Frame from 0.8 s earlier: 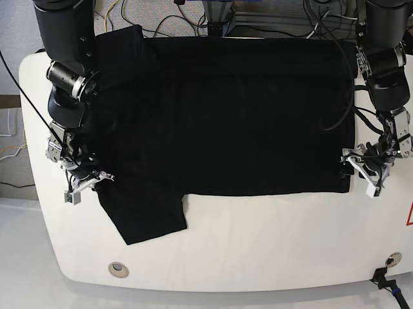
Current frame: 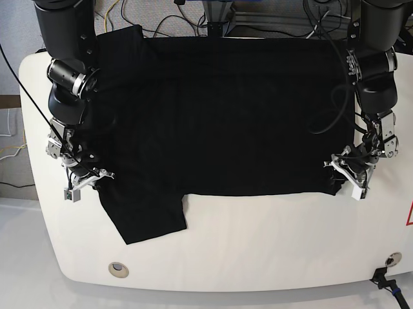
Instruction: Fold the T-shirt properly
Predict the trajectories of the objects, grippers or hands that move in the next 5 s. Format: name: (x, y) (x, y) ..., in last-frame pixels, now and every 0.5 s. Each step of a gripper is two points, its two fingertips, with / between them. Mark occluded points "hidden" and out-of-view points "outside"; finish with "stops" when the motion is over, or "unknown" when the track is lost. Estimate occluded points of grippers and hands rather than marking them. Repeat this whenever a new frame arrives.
black T-shirt: (213, 121) (212, 115) (211, 110) (207, 92) (201, 79) (198, 77) (198, 77) (198, 77) (199, 79) (204, 104) (205, 110)
robot's left gripper: (335, 183)/(325, 183) (335, 185)/(334, 185) (351, 179)/(351, 179) (361, 139)/(360, 138) (356, 90)/(356, 90) (376, 106)/(346, 89) (371, 107)/(339, 88) (343, 79)/(343, 79) (336, 83)/(336, 83) (332, 118)/(332, 118) (334, 129)/(334, 129)
robot's right gripper: (102, 188)/(101, 188) (102, 192)/(101, 192) (84, 185)/(83, 185) (79, 152)/(78, 153) (90, 115)/(85, 116) (102, 115)/(80, 120) (119, 118)/(97, 125) (121, 98)/(120, 98) (116, 100)/(116, 100) (112, 117)/(112, 117) (108, 126)/(108, 126)

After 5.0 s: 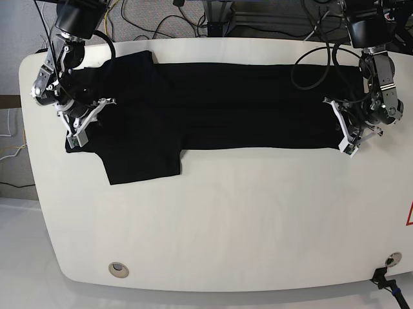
black T-shirt: (205, 110) (207, 111) (207, 111) (208, 109) (210, 107) (211, 105) stops
robot's left gripper: (334, 129)/(334, 129) (340, 132)/(340, 132) (340, 132)/(339, 132) (340, 132)/(339, 132) (340, 131)/(339, 131) (333, 130)/(333, 130) (332, 130)/(332, 130) (332, 129)/(332, 129) (335, 134)/(334, 134) (346, 141)/(346, 140) (344, 127)/(344, 127)
robot's right gripper: (108, 126)/(108, 126) (113, 180)/(93, 180) (133, 176)/(116, 174) (141, 169)/(140, 169) (146, 129)/(145, 130) (178, 71)/(166, 81) (142, 125)/(127, 133) (190, 107)/(178, 113) (183, 102)/(170, 111) (160, 115)/(150, 120) (155, 114)/(155, 114)

